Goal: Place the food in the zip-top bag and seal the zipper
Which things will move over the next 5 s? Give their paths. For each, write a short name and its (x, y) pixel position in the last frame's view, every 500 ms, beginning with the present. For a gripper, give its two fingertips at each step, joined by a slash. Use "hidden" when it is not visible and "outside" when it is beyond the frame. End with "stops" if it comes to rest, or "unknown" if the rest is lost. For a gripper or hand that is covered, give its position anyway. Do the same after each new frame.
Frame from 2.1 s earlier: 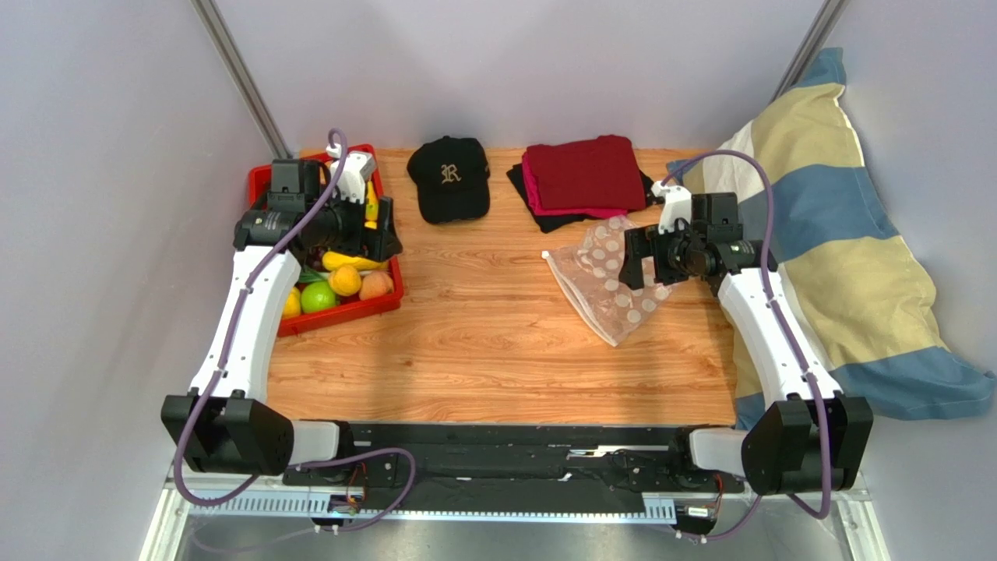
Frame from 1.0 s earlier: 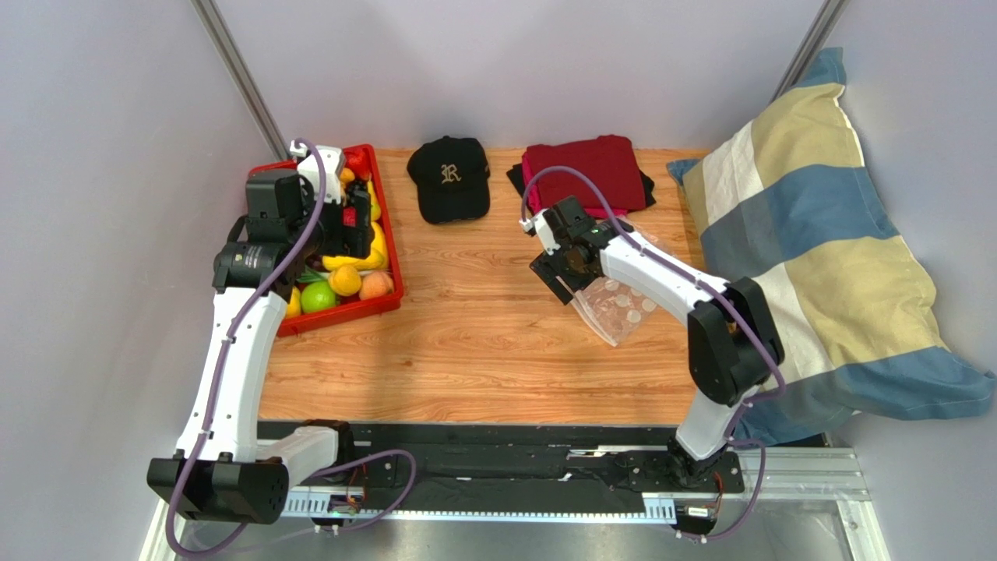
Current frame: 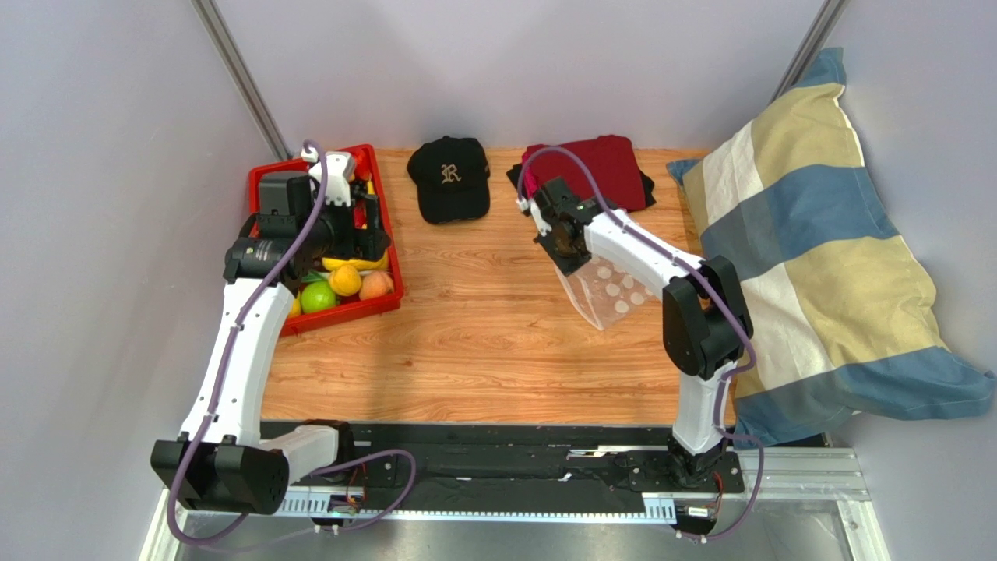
clear dotted zip-top bag: (608, 277) (547, 258) (524, 268) (498, 264) (491, 264) (497, 289) (479, 287) (522, 296) stops
robot's left gripper: (348, 235)/(390, 240) (419, 254)/(454, 255) (466, 265)/(493, 265) (439, 259)/(439, 259) (420, 271)/(433, 271) (339, 233)/(378, 232) (293, 226)/(327, 217) (330, 192)/(354, 194) (364, 191)/(385, 206) (370, 210)/(378, 218) (359, 187)/(365, 193)
robot's right gripper: (573, 270)/(573, 270) (521, 241)/(521, 241) (499, 246)/(499, 246) (525, 250)/(525, 250) (543, 258)/(543, 258) (515, 271)/(515, 271) (491, 259)/(491, 259) (503, 267)/(503, 267) stops

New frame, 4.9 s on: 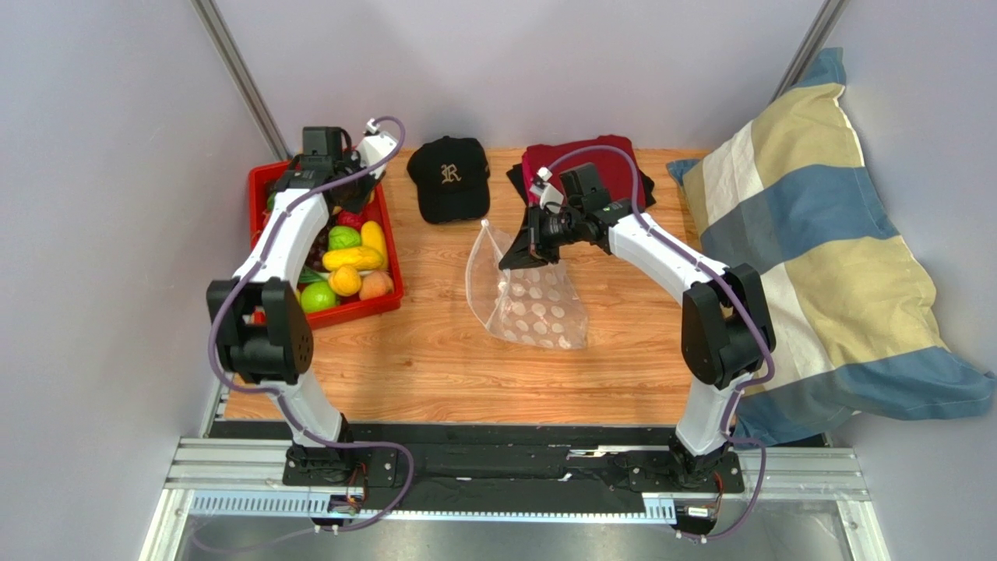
clear dotted zip-top bag: (525, 296) (499, 284) (488, 271) (496, 271) (479, 274) (472, 266) (469, 272) (470, 277) (473, 277) stops
yellow banana: hidden (447, 199) (458, 263) (463, 277) (492, 296) (476, 306) (475, 308) (476, 314) stops
small yellow-orange citrus fruit: (344, 280) (344, 280) (344, 280) (344, 280) (344, 280) (344, 280) (344, 280) (347, 278) (428, 221) (474, 256) (482, 303)
robot's left gripper: (362, 195)/(368, 199) (398, 187)/(404, 192) (431, 267)/(435, 273) (439, 271)/(444, 276) (444, 240)/(468, 265) (357, 226)/(388, 237) (327, 271)/(361, 275) (339, 279)/(354, 281) (405, 213)/(419, 223) (443, 233)/(473, 255) (363, 230)/(397, 240)
robot's right gripper: (500, 266)/(500, 266) (484, 243)/(484, 243) (482, 237)/(482, 237) (478, 232)/(478, 232) (468, 226)/(468, 226) (485, 234)/(485, 234) (493, 262)/(493, 262) (492, 262)/(492, 262) (493, 258)/(493, 258) stops

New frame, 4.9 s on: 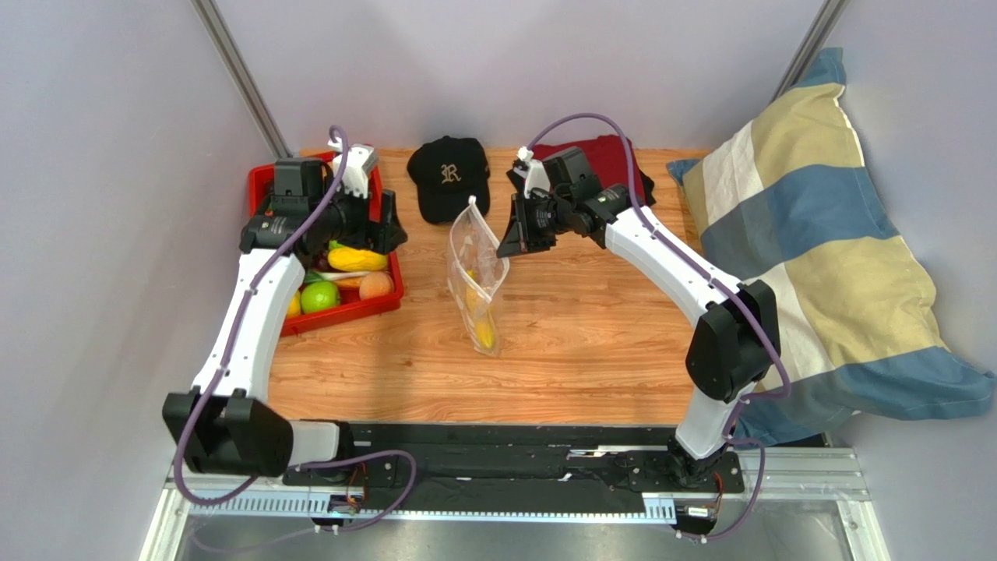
long yellow squash: (357, 259) (357, 259) (357, 259) (357, 259) (357, 257) (412, 207) (473, 244) (470, 189) (480, 239) (474, 276) (471, 301)
robot's left gripper: (370, 226)/(405, 236) (348, 234)/(370, 258) (355, 250)/(360, 271) (356, 247)/(361, 274) (358, 252)/(362, 270) (387, 172)/(401, 193) (471, 236)/(489, 246) (462, 174)/(483, 184) (469, 234)/(489, 240) (452, 281)/(473, 285) (382, 218)/(422, 219)

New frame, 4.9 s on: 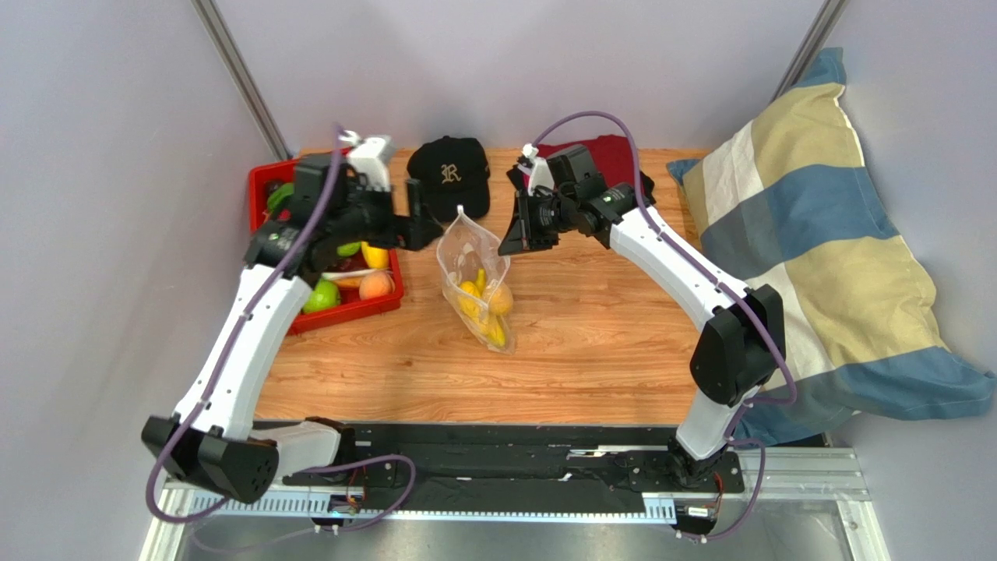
large yellow-pink peach: hidden (327, 196) (327, 196) (329, 198) (351, 150) (425, 201) (472, 265) (469, 269) (479, 300) stops
robot's left gripper: (404, 226)/(442, 230) (312, 212)/(352, 203) (301, 180)/(340, 179) (312, 194)/(346, 194) (315, 179)/(346, 180) (431, 176)/(459, 196) (459, 257)/(484, 273) (453, 231)/(486, 251) (343, 194)/(384, 203) (327, 218)/(350, 245) (335, 222)/(350, 253)

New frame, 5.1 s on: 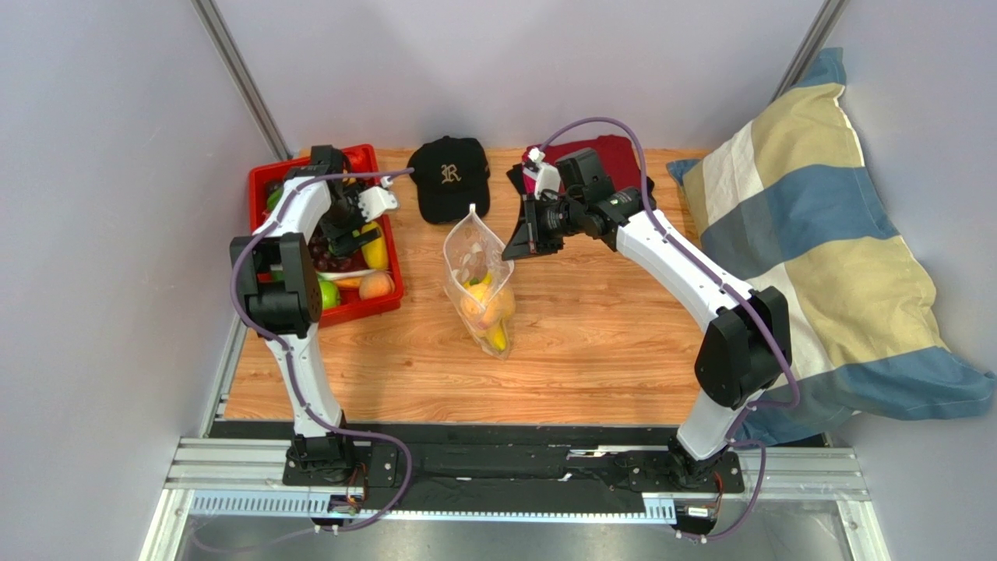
bumpy green fruit: (344, 240) hidden (463, 206) (475, 253) (474, 281) (476, 275) stops
smooth green apple: (318, 296) (318, 296) (318, 296) (318, 296) (318, 296) (318, 296) (318, 296) (321, 295) (317, 284) (404, 221) (466, 267)
robot's left gripper: (337, 226)/(350, 255) (327, 205)/(343, 231) (450, 195)/(464, 226) (462, 247)/(479, 268) (417, 206)/(448, 230) (299, 277)/(336, 281) (300, 295)/(336, 293) (308, 293)/(342, 290) (304, 278)/(336, 275) (386, 203)/(417, 217) (460, 248)/(485, 268)

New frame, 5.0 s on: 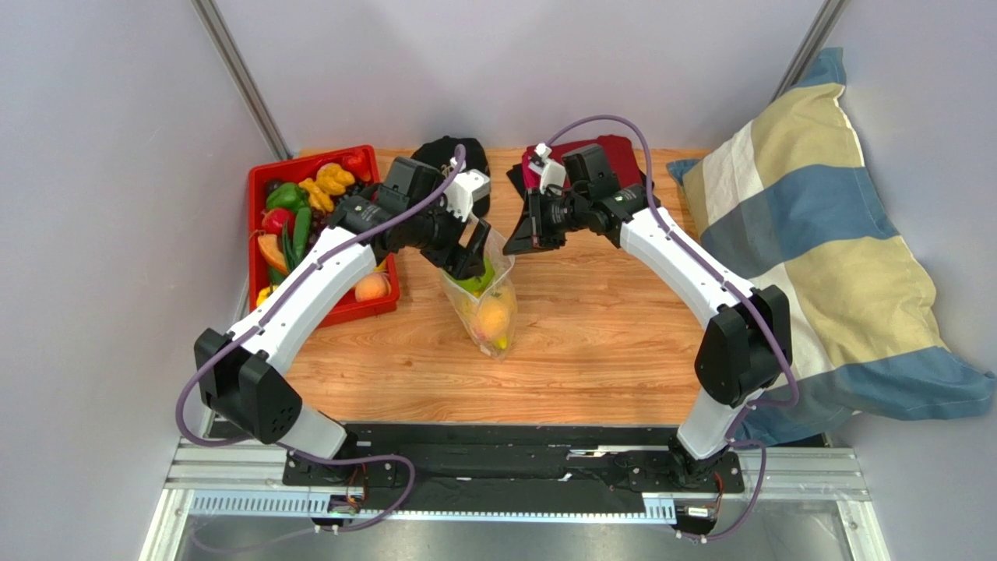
yellow bell pepper: (277, 304) (277, 304) (277, 304) (279, 304) (287, 302) (296, 302) (297, 302) (298, 302) (300, 299) (315, 246) (461, 225)
robot's left gripper: (458, 250)/(485, 271) (376, 231)/(413, 246) (260, 289)/(302, 286) (251, 308)/(292, 307) (272, 302)/(306, 302) (281, 307)/(307, 308) (268, 292)/(309, 296) (276, 296)/(312, 306) (291, 298)/(320, 306) (291, 250)/(324, 263) (456, 214)/(474, 241)

